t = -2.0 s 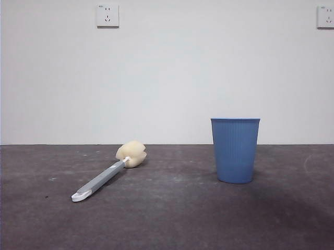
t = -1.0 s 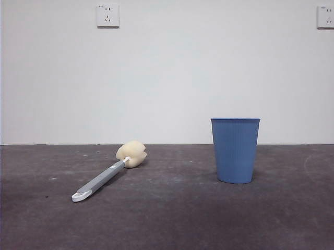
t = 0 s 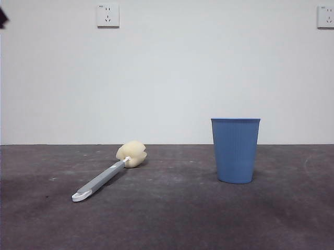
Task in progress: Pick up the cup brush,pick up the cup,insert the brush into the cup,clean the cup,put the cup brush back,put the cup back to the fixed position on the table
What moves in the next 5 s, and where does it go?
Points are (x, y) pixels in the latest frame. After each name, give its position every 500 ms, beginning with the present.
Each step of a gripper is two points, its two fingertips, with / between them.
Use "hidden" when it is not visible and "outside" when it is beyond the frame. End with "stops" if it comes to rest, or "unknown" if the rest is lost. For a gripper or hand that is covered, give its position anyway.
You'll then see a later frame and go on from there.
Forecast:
cup brush with grey handle and sponge head: (112, 170) (112, 170) (112, 170) (114, 170) (112, 144) (94, 87) (80, 68) (77, 72) (78, 71) (82, 73) (90, 78)
blue ribbed plastic cup: (235, 149) (235, 149) (235, 149) (235, 149) (235, 149) (235, 149) (235, 149) (235, 149) (234, 148) (242, 137) (265, 119)
left gripper: (0, 34)/(5, 25) (52, 119)/(87, 117) (69, 171)/(118, 173) (79, 184)/(106, 189) (80, 157)/(91, 161) (57, 98)/(66, 101) (36, 79)/(44, 82) (30, 83)/(38, 85) (31, 82)/(40, 83) (29, 83)/(36, 86) (24, 87)/(28, 91)
right gripper: outside outside outside outside outside (244, 96)/(294, 117) (223, 118)/(273, 128) (215, 140)/(262, 145) (210, 143)/(251, 147) (221, 144)/(253, 142) (248, 138)/(272, 127)

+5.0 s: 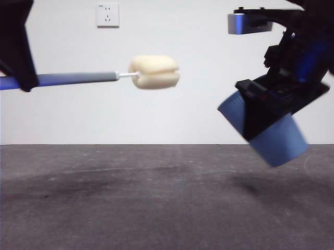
cup brush with grey handle and sponge head: (90, 78) (92, 91) (113, 101) (136, 119) (117, 121) (110, 124) (117, 128) (71, 101) (78, 74) (108, 132) (119, 164)
blue ribbed plastic cup: (264, 120) (284, 103) (272, 111) (243, 126) (233, 131) (234, 130) (234, 130) (237, 99) (248, 19) hidden hidden
left gripper: (25, 86)/(29, 91) (1, 96)/(2, 100) (27, 107)/(24, 112) (63, 119)/(59, 124) (42, 117)/(38, 123) (33, 122)/(30, 128) (51, 130)/(47, 136) (10, 98)/(12, 104) (37, 83)/(44, 87) (80, 143)/(92, 149) (96, 178)/(112, 184)
right gripper: (247, 139)/(271, 128) (286, 132)/(298, 119) (280, 144)/(288, 130) (256, 162)/(255, 146) (247, 168)/(242, 151) (247, 168)/(243, 151) (246, 168)/(243, 151) (244, 168)/(242, 151) outside outside outside

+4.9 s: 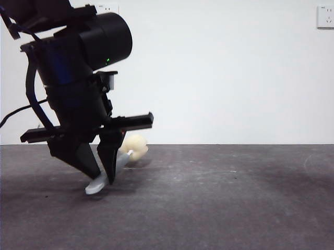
cup brush with grey handle and sponge head: (119, 163) (117, 169) stops
blue ribbed plastic cup: hidden (268, 3) (249, 80) (237, 136) (236, 149) (239, 149) stops
left gripper: (98, 177)/(111, 183) (86, 187)/(122, 189) (88, 126)/(138, 116) (81, 80)/(131, 63) (76, 74)/(126, 57) (71, 77)/(121, 61) (60, 86)/(109, 74) (74, 88)/(93, 83) (80, 88)/(86, 86) (66, 37)/(70, 35) outside
right gripper: outside outside (218, 101)/(255, 107) (214, 137)/(249, 139) (212, 149)/(248, 150) (213, 130)/(259, 133) (239, 87)/(288, 98) (303, 64)/(324, 76) (328, 64)/(333, 76) (331, 66)/(333, 78) (331, 66)/(333, 78)

